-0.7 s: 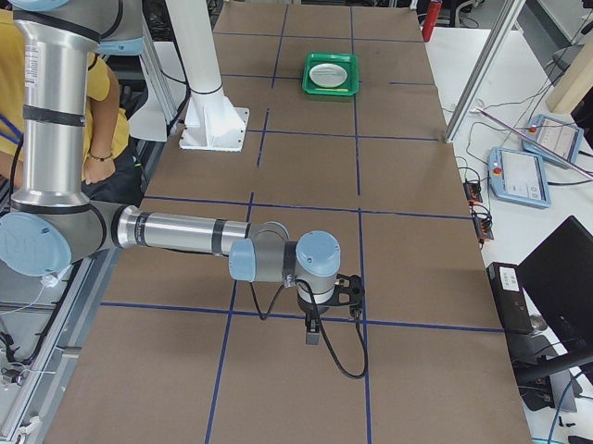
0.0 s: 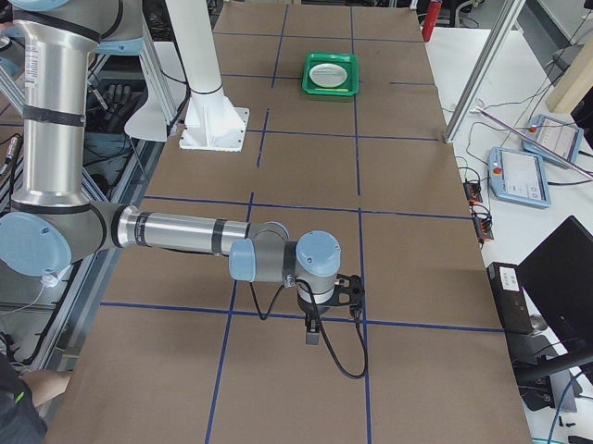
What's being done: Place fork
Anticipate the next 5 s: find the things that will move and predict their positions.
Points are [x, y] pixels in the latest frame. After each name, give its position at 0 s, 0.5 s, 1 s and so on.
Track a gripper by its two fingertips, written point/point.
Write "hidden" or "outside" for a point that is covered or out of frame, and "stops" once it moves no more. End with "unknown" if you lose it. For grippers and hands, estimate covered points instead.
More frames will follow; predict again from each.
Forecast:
pale plastic fork: [328, 75] [328, 75] [328, 75] [328, 75] [328, 75] [328, 75] [332, 67] [336, 60] stops
right gripper (far arm): outside outside [335, 54]/[335, 52] [329, 69]/[329, 66] [325, 73]/[325, 71] [322, 76]/[322, 75] [325, 69]/[325, 67] [329, 62]/[329, 60] stops

